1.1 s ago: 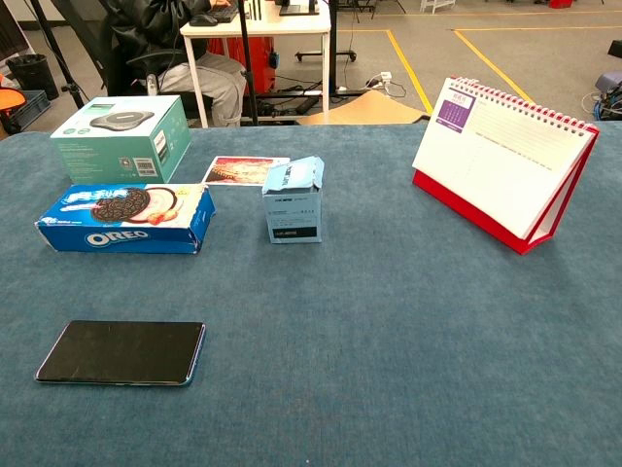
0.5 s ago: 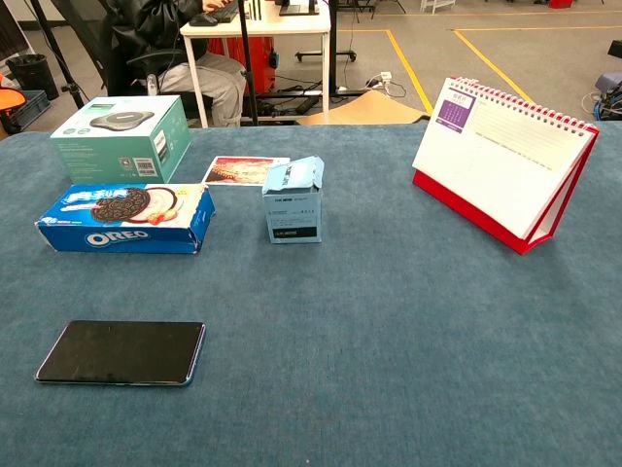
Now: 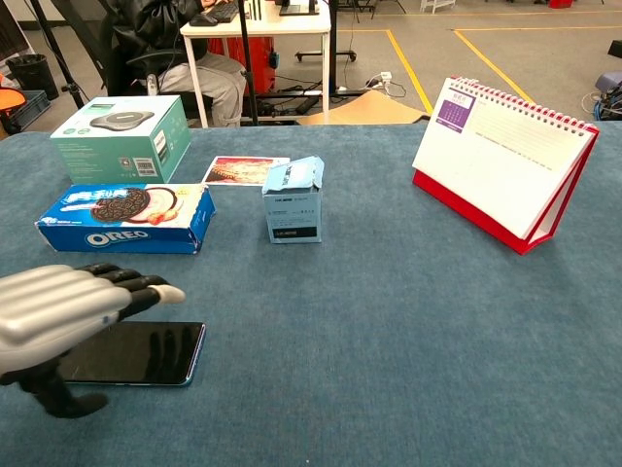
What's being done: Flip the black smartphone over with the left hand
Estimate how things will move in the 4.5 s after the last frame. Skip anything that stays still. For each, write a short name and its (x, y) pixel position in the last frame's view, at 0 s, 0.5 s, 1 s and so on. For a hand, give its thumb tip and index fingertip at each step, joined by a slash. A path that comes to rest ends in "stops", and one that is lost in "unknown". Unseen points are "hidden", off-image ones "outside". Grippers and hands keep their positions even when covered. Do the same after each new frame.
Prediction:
black and light-blue smartphone: (122, 352) (122, 352) (123, 352) (128, 347) (151, 330) (166, 291) (167, 269) (135, 289) (97, 311) (104, 329)
left robot hand: (105, 400)/(183, 297) (136, 389)/(202, 293) (152, 391)/(209, 299) (164, 384)/(210, 307) (180, 356)/(220, 278) (183, 293)/(211, 217) (167, 245)/(185, 178) (122, 262)/(144, 207) (82, 270)/(107, 206) outside

